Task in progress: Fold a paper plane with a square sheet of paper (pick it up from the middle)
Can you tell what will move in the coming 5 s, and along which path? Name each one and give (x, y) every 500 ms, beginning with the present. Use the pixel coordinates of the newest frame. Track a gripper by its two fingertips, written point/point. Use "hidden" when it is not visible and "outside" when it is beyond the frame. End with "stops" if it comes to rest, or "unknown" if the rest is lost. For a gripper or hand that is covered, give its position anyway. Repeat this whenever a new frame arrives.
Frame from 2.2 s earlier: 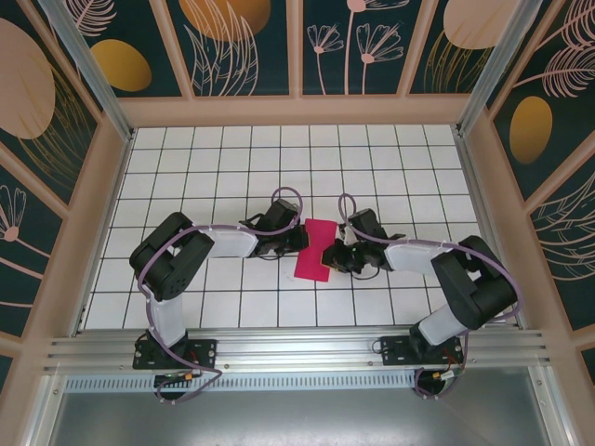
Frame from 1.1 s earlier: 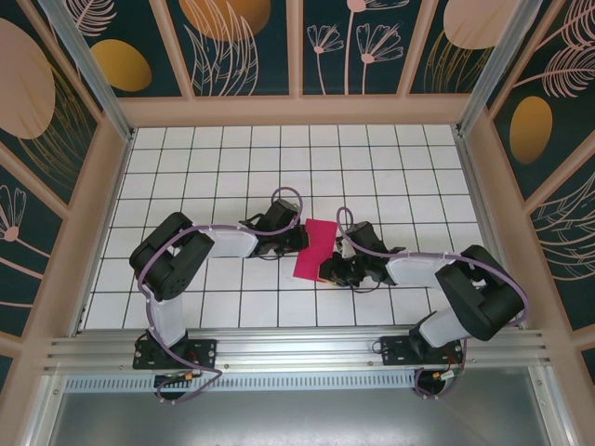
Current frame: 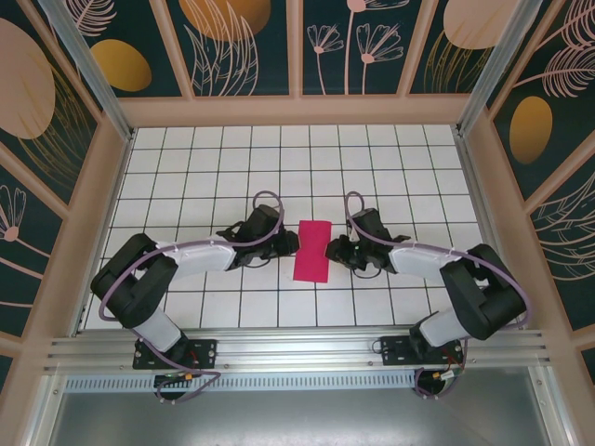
robot's left gripper: (289, 245)/(297, 243) (287, 254)/(295, 252) (288, 256)/(296, 253) (288, 257)/(297, 254) (289, 256)/(298, 253) (294, 257)/(302, 254) (297, 256)/(304, 254) (299, 254)/(303, 253) (304, 249)/(308, 247) (311, 243)/(316, 241) (317, 239)/(318, 239)
robot's right gripper: (327, 254)/(334, 257) (326, 254)/(332, 257) (324, 249)/(329, 252) (324, 253)/(330, 256) (324, 253)/(330, 256) (324, 253)/(330, 256) (324, 253)/(329, 255) (323, 251)/(330, 255) (328, 246)/(338, 250) (331, 248)/(344, 252) (333, 254)/(346, 256)

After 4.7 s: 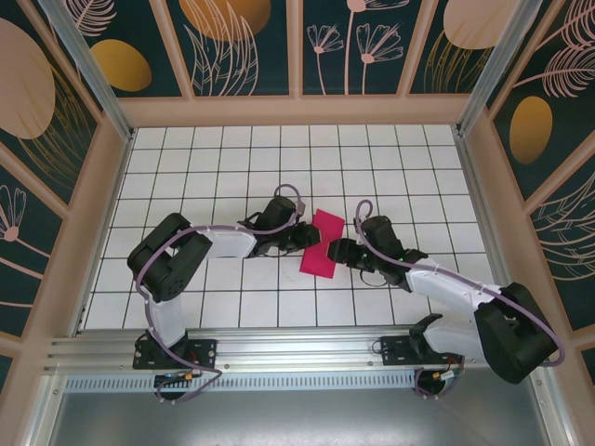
red folded paper: (323, 243) (320, 242) (308, 242) (305, 242) (305, 243) (301, 244) (296, 245) stops
robot's left gripper: (314, 241)/(320, 239) (315, 237)/(315, 237) (302, 238)/(302, 238) (302, 239)/(302, 238) (301, 239)/(302, 239) (280, 229)/(289, 225) (259, 243)/(262, 241) (279, 257)/(280, 257) stops
robot's right gripper: (330, 250)/(343, 253) (329, 254)/(343, 254) (306, 269)/(320, 259) (293, 272)/(306, 260) (300, 262)/(302, 260) (298, 258)/(299, 257) (293, 254)/(293, 254) (293, 256)/(293, 256) (294, 259)/(294, 259) (303, 257)/(304, 256) (307, 254)/(307, 254)

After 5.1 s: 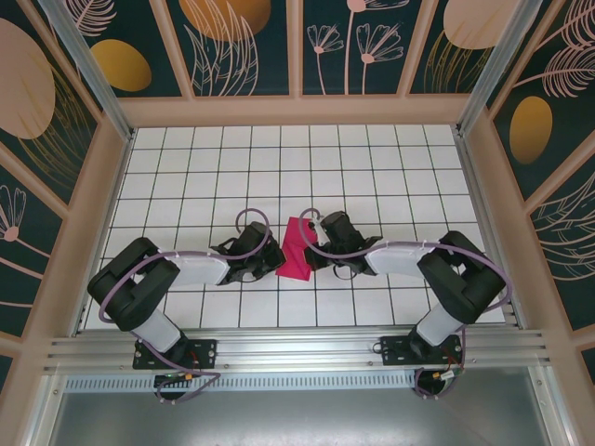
robot's left gripper: (282, 259)/(282, 259) (282, 258)/(282, 258) (282, 258)/(283, 258) (282, 258)/(283, 257) (282, 258)/(283, 257) (273, 254)/(276, 253) (288, 240)/(289, 240) (295, 240)/(296, 240) (294, 246)/(295, 246) stops
robot's right gripper: (306, 254)/(307, 254) (307, 254)/(308, 253) (307, 251)/(308, 251) (308, 252)/(308, 252) (307, 251)/(308, 251) (307, 251)/(308, 251) (307, 251)/(308, 251) (307, 251)/(307, 251) (307, 251)/(307, 251) (308, 242)/(314, 241) (300, 254)/(301, 254)

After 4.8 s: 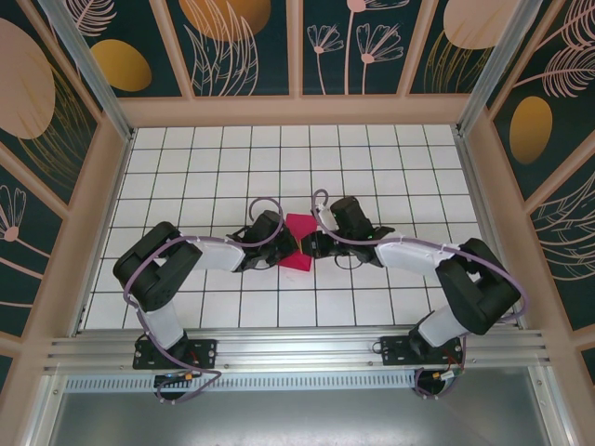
robot's right gripper: (300, 246)/(303, 246) (300, 259)/(301, 259) (304, 266)/(305, 266) (303, 265)/(305, 265) (304, 274)/(305, 274) (302, 270)/(304, 270) (300, 267)/(302, 267) (303, 270)/(305, 271) (306, 274)/(308, 274) (306, 268)/(308, 268) (304, 268)/(304, 268)

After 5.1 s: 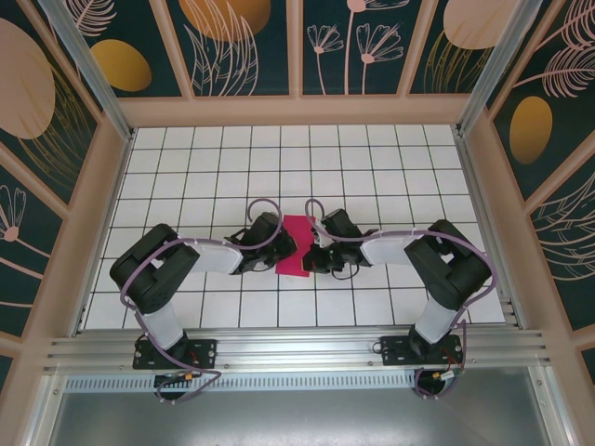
robot's left gripper: (292, 246)/(293, 246) (293, 244)/(293, 243) (296, 252)/(297, 252) (293, 250)/(294, 249) (286, 245)/(287, 244) (281, 241)/(282, 241) (272, 232)/(272, 232) (294, 232)/(294, 232) (293, 244)/(294, 243) (289, 243)/(291, 242) (283, 240)/(285, 239)

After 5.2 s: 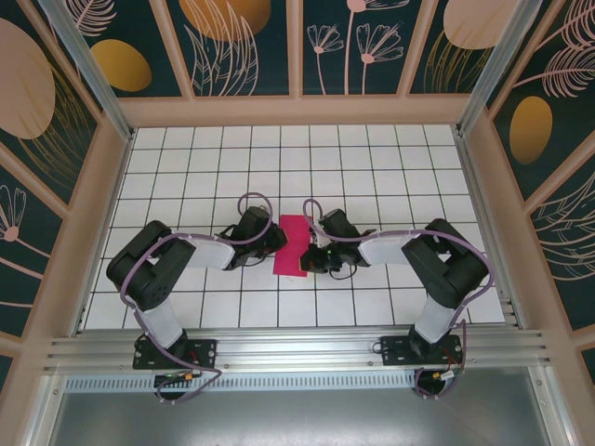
robot's right gripper: (302, 268)/(302, 268) (302, 268)/(302, 268) (301, 268)/(302, 268) (300, 267)/(301, 267) (292, 261)/(293, 261) (299, 269)/(299, 269) (306, 278)/(307, 278) (292, 261)/(293, 261) (310, 276)/(310, 276) (313, 250)/(320, 252) (306, 248)/(314, 251)

